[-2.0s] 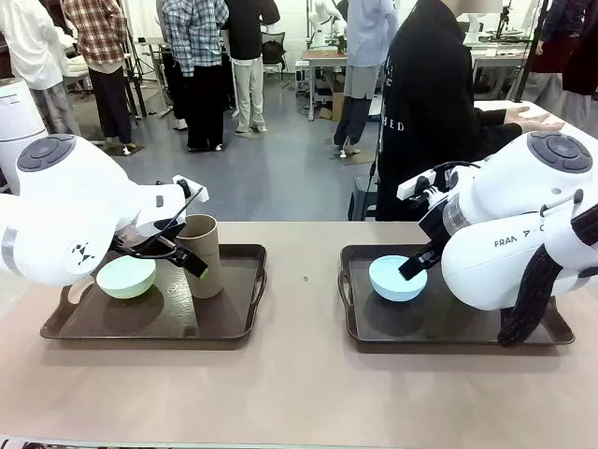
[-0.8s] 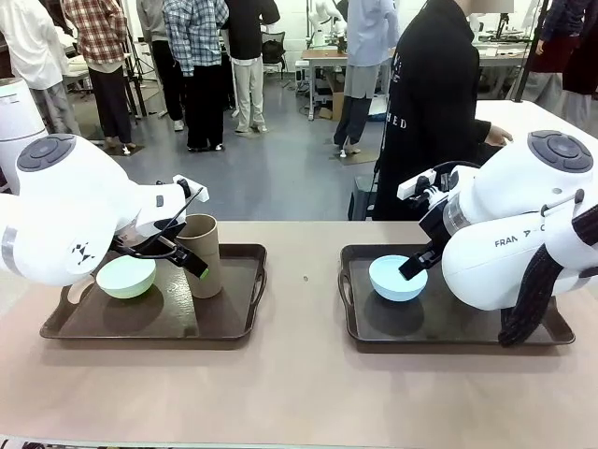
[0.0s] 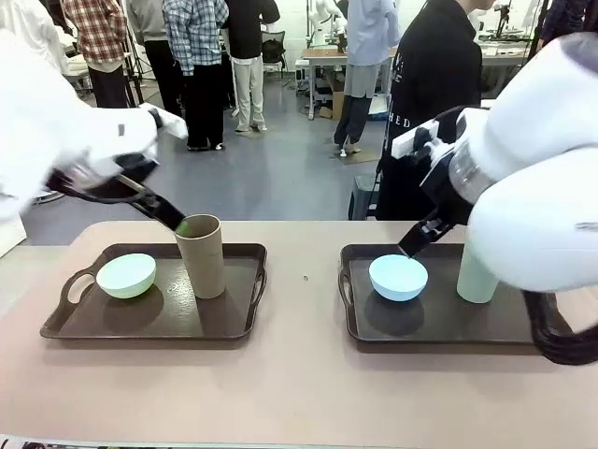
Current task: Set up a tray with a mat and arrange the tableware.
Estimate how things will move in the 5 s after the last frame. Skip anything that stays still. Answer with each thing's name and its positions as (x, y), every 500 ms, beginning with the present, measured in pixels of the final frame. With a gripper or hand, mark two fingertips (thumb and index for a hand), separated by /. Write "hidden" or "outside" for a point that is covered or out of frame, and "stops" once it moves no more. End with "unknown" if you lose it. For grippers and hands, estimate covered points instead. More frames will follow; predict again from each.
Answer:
blue cloth mat: hidden (509, 109) (507, 115) (504, 124) (493, 128) (464, 140) (439, 158) (422, 177) (432, 195) stops
hand on the left: outside (529, 109)/(539, 116) (525, 114)/(535, 123) (508, 123)/(511, 130) (491, 126)/(495, 134) (448, 138)/(453, 146) (411, 150)/(412, 161) (383, 163)/(381, 176) (390, 179)/(387, 192) stops
hand on the right: outside (512, 93)/(522, 94) (503, 100)/(513, 103) (498, 109)/(509, 112) (489, 112)/(501, 117) (464, 123)/(477, 127) (454, 141)/(464, 147) (448, 160)/(458, 168) (464, 180)/(475, 187) (467, 177)/(477, 185) (469, 175)/(480, 184)
robot's left gripper: (175, 231)/(139, 208) (117, 261)/(77, 236) (114, 226)/(80, 229) (114, 212)/(87, 226) (61, 161)/(74, 209) (68, 165)/(78, 213) stops
robot's right gripper: (449, 229)/(410, 255) (511, 261)/(464, 287) (512, 245)/(487, 242) (523, 237)/(510, 222) (580, 221)/outside stops

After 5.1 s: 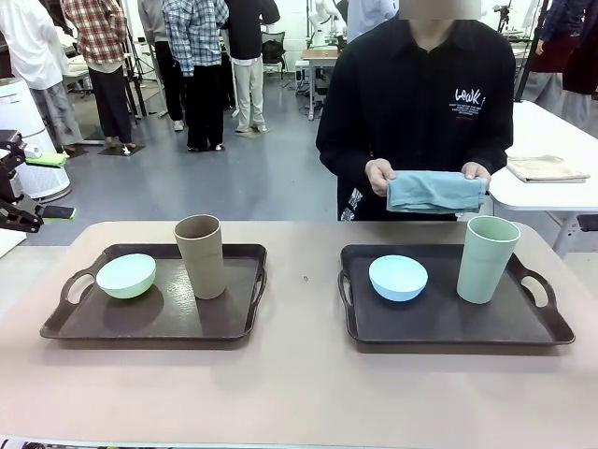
blue cloth mat: (435, 192) (427, 189) (419, 185) (413, 182) (409, 179) (408, 179) (406, 178) (402, 176) (397, 174) (395, 169) (395, 157)
hand on the left: (392, 175)/(389, 188) (388, 170)/(382, 183) (383, 166)/(376, 179) (373, 165)/(368, 178) (367, 164)/(365, 177) (366, 164)/(364, 177) (364, 163)/(362, 176) (366, 156)/(364, 168) (371, 144)/(368, 155) (380, 134)/(376, 145) (397, 128)/(392, 138)
hand on the right: (469, 175)/(480, 183) (460, 172)/(470, 179) (452, 169)/(461, 175) (445, 164)/(455, 171) (442, 162)/(452, 169) (440, 160)/(451, 168) (439, 159)/(449, 167) (434, 164)/(444, 172) (426, 172)/(436, 181) (416, 165)/(422, 175) (401, 137)/(397, 146)
robot's left gripper: (64, 166)/(74, 214) (64, 166)/(74, 214) (80, 162)/(80, 201) (143, 120)/(118, 132) (173, 142)/(140, 151) (252, 184)/(205, 175) (259, 177)/(210, 171) (310, 178)/(261, 183) (322, 179)/(274, 185) (342, 193)/(295, 201) (371, 213)/(325, 221)
robot's right gripper: (582, 222)/outside (581, 222)/outside outside outside outside outside outside (573, 198)/outside (587, 183)/outside (577, 198)/outside (545, 202)/(565, 225)

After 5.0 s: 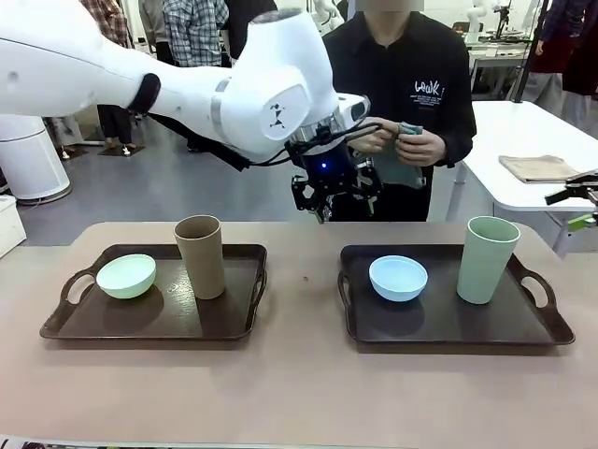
blue cloth mat: (395, 157) (396, 157) (403, 163) (396, 168) (393, 167) (404, 167) (416, 165) (406, 153) (395, 141) (378, 140) (390, 148)
hand on the left: (397, 128)/(392, 138) (397, 134)/(389, 142) (399, 135)/(400, 145) (399, 142)/(403, 151) (392, 139)/(396, 148) (383, 133)/(390, 140) outside outside (378, 49)/(384, 54) (400, 59)/(405, 65) (406, 77)/(411, 85)
hand on the right: (401, 137)/(397, 146) (405, 131)/(401, 140) (410, 126)/(408, 135) (401, 128)/(405, 137) (405, 128)/(405, 136) (429, 122)/(429, 130) (456, 121)/(460, 130) (452, 135)/(455, 147) (448, 149)/(450, 164) (411, 92)/(407, 99) (418, 91)/(411, 101)
robot's left gripper: (371, 213)/(325, 221) (387, 224)/(342, 231) (391, 218)/(346, 226) (392, 220)/(348, 228) (398, 231)/(354, 238) (405, 250)/(361, 254) (405, 251)/(362, 254) (405, 259)/(362, 262) (403, 260)/(361, 263) (406, 269)/(364, 270) (393, 274)/(362, 274)
robot's right gripper: (545, 202)/(565, 225) (504, 214)/(521, 235) (510, 219)/(531, 239) (508, 223)/(531, 245) (506, 241)/(531, 265) (483, 242)/(509, 265) (482, 243)/(508, 266) (478, 245)/(504, 268) (471, 253)/(498, 276) (460, 255)/(487, 278) (462, 265)/(471, 272)

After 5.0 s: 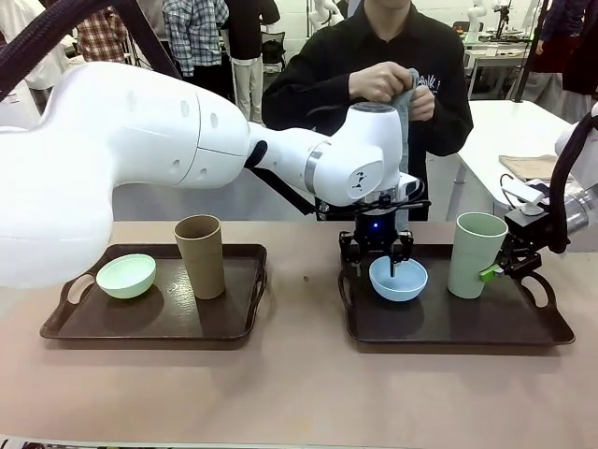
light blue bowl: (398, 278) (399, 277) (403, 269) (408, 251) (413, 228) (419, 205) (423, 186) stops
tall green cup: (476, 254) (476, 254) (477, 250) (484, 233) (490, 213) (496, 192) (501, 175) stops
blue cloth mat: (390, 148) (404, 146) (405, 150) (412, 158) (427, 188) (441, 218) (454, 251) (456, 294) (456, 312) stops
hand on the left: (406, 77)/(411, 85) (390, 85)/(398, 92) (370, 94)/(379, 95) (355, 101)/(364, 104) (353, 147)/(361, 158) (351, 194)/(359, 212) (353, 240)/(360, 263) (369, 275)/(361, 308) (349, 265)/(339, 292) (335, 245)/(329, 259) (342, 233)/(336, 242)
hand on the right: (418, 91)/(411, 101) (435, 100)/(426, 108) (458, 92)/(451, 101) (482, 96)/(476, 105) (511, 141)/(504, 156) (540, 186)/(533, 206) (571, 231)/(563, 254) (573, 283)/(586, 302) (535, 273)/(556, 288) (507, 246)/(522, 255) (491, 234)/(501, 238)
robot's left gripper: (393, 274)/(362, 274) (382, 275)/(371, 275) (377, 272)/(376, 272) (383, 245)/(382, 245) (397, 186)/(395, 186) (387, 191)/(385, 191) stops
robot's right gripper: (462, 265)/(471, 272) (464, 268)/(466, 270) (461, 262)/(474, 273) (467, 231)/(490, 253) (469, 189)/(495, 216) (482, 179)/(506, 206) (476, 180)/(501, 208) stops

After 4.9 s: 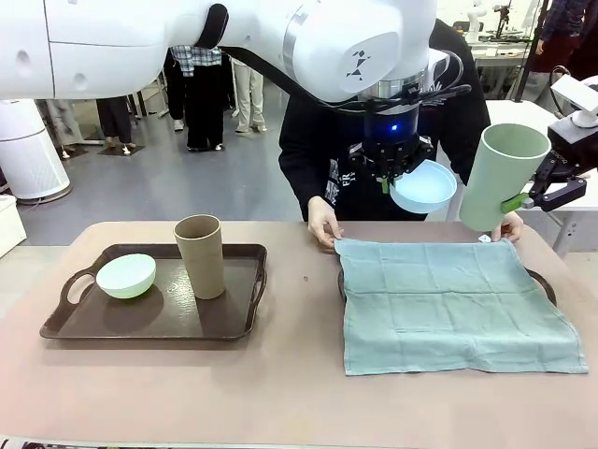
light blue bowl: (423, 186) (423, 187) (421, 192) (409, 218) (398, 244) (396, 259) (400, 266) (405, 273) stops
tall green cup: (501, 176) (501, 176) (501, 181) (503, 204) (505, 227) (502, 240) (495, 246) (489, 253) stops
hand on the left: (339, 237)/(333, 246) (352, 217)/(349, 224) (366, 201)/(367, 207) (391, 201)/(391, 207) (415, 201)/(416, 208) (447, 192)/(450, 197) (484, 178)/(489, 180) (520, 164)/(528, 163) (546, 168)/(555, 167) (558, 167)/(569, 170) (548, 154)/(556, 159)
hand on the right: (496, 239)/(508, 241) (469, 218)/(472, 224) (447, 201)/(444, 208) (451, 195)/(447, 202) (455, 189)/(451, 196) (466, 175)/(462, 182) (482, 157)/(478, 164) (499, 139)/(494, 145) (505, 141)/(505, 147) (515, 145)/(524, 149) (525, 143)/(537, 145)
robot's left gripper: (390, 189)/(388, 189) (390, 189)/(388, 189) (390, 194)/(388, 194) (377, 242)/(375, 242) (374, 248)/(372, 248) (369, 262)/(367, 263) (377, 266)/(376, 266) (380, 274)/(378, 274) (392, 274)/(361, 274) (386, 278)/(362, 278) (392, 273)/(368, 274)
robot's right gripper: (476, 180)/(501, 207) (476, 180)/(501, 207) (478, 184)/(503, 211) (485, 227)/(510, 251) (485, 229)/(509, 254) (481, 246)/(504, 267) (471, 253)/(493, 274) (471, 255)/(492, 276) (472, 253)/(497, 277) (483, 247)/(506, 270) (497, 241)/(520, 264)

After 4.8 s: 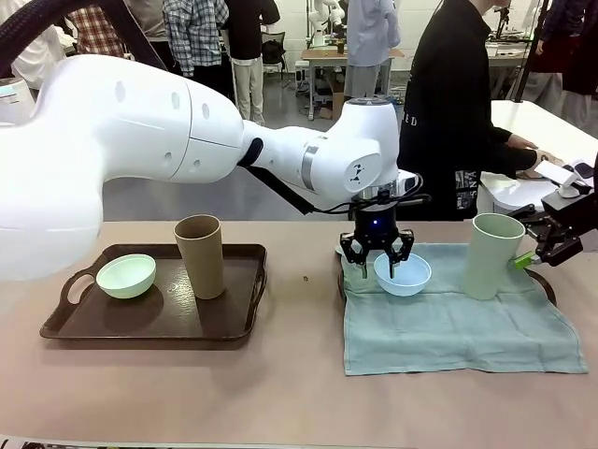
beige cloth mat: (542, 166) (539, 152) (529, 143) (485, 155) (435, 161) (379, 163) (324, 166) (266, 161) (225, 158) (205, 165) (198, 174)
hand on the left: (552, 162)/(562, 165) (541, 143)/(547, 150) (523, 129)/(525, 140) (474, 138)/(474, 150) (423, 142)/(421, 153) (369, 142)/(365, 152) (315, 142)/(310, 152) (265, 135)/(255, 143) (227, 132)/(217, 139) (205, 138)/(194, 145) (190, 147)/(180, 152)
hand on the right: (526, 148)/(537, 149) (524, 136)/(537, 139) (516, 129)/(530, 133) (483, 138)/(492, 144) (440, 148)/(446, 156) (391, 158)/(393, 167) (342, 169)/(340, 178) (284, 161)/(281, 173) (243, 156)/(239, 168) (223, 161)/(219, 174) (221, 166)/(220, 181)
robot's left gripper: (392, 276)/(367, 276) (392, 265)/(367, 266) (371, 239)/(342, 235) (324, 195)/(292, 187) (309, 180)/(275, 172) (314, 184)/(281, 176) (316, 183)/(280, 175) (313, 159)/(256, 158) (195, 142)/(125, 159) (204, 125)/(141, 147) (45, 103)/(12, 153)
robot's right gripper: (491, 242)/(514, 265) (510, 238)/(533, 262) (531, 215)/(541, 231) (545, 189)/(525, 202) (584, 179)/(555, 197) (577, 182)/(549, 199) (576, 182)/(548, 199) (596, 182)/(566, 197) outside outside/(580, 199) outside/(596, 192)

